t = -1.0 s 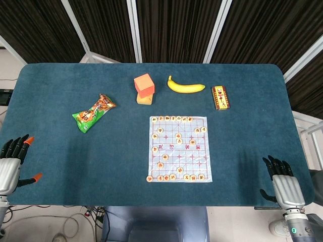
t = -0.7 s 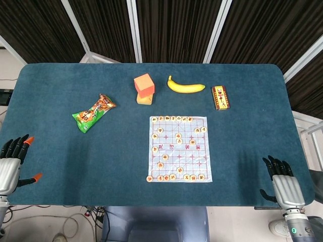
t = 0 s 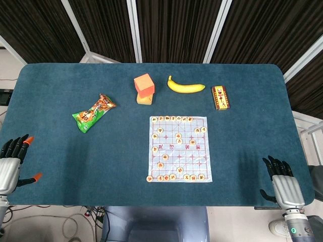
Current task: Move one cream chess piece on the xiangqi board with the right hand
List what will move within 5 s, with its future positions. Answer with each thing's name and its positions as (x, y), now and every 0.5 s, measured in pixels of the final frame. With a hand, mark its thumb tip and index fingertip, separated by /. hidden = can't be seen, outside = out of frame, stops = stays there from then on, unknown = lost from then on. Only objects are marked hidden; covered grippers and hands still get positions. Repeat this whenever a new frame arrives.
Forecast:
right robot hand: (260, 190)/(263, 158) (258, 190)/(261, 158) (241, 171)/(244, 139) (211, 160)/(210, 132) (189, 162)/(187, 144) (184, 168)/(183, 156) (183, 173)/(183, 163) (182, 175)/(182, 165) (181, 175)/(181, 166) stops

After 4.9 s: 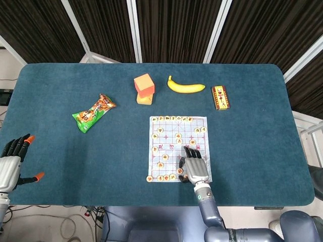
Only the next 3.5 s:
cream xiangqi piece: (180, 171) (179, 172) (178, 171) (173, 169) stops
right robot hand: (179, 176)/(180, 167) (178, 176)/(180, 169) (177, 175)/(179, 167) (173, 173)/(174, 165) (171, 174)/(173, 167) (171, 173)/(171, 162) (176, 169)/(174, 150) (216, 176)/(213, 147)

